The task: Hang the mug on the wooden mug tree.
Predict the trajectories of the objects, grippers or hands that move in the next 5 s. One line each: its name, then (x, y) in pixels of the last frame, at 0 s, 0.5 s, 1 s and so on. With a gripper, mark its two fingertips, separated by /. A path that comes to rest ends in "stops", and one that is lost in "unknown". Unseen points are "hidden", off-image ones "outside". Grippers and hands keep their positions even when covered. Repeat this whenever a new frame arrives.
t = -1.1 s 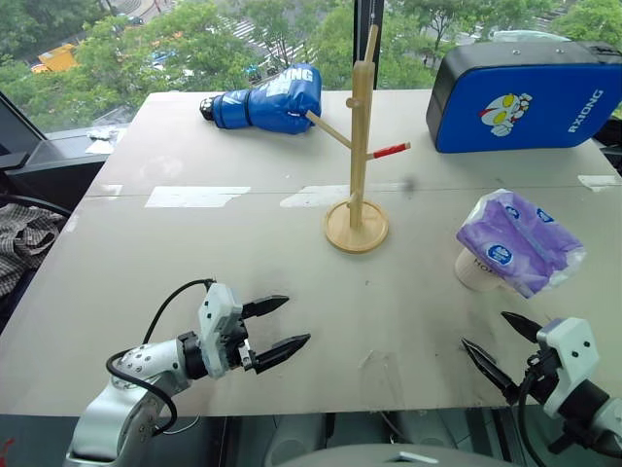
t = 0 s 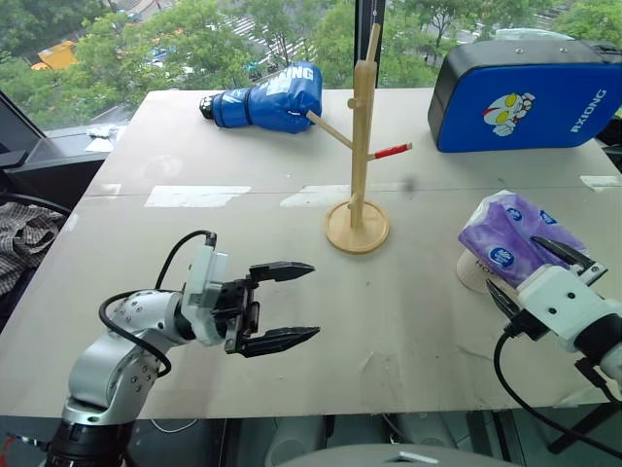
purple tissue pack: (523, 243) (520, 233) (597, 156) (579, 217) (587, 224) (581, 220) (578, 219) (577, 218) hidden hidden hidden
pale pink mug: (498, 258) (498, 257) (503, 261) (498, 257) (503, 260) (499, 258) (503, 261) (491, 247) (454, 215) (416, 182) (396, 176)
left gripper: (315, 269)/(320, 329) (310, 271)/(317, 331) (315, 256)/(325, 313) (331, 231)/(350, 287) (339, 236)/(355, 291) (328, 265)/(335, 323) (337, 263)/(350, 323) (326, 250)/(346, 304) (299, 234)/(325, 280) (273, 218)/(305, 257) (261, 225)/(292, 262)
right gripper: (531, 237)/(486, 280) (524, 250)/(517, 261) (605, 176)/(598, 182) (584, 232)/(568, 240) (608, 285)/(557, 292) (554, 291)/(511, 291) (539, 274)/(527, 277) (530, 246)/(521, 251) (488, 199)/(481, 205) (446, 152)/(441, 159) (438, 157)/(430, 169)

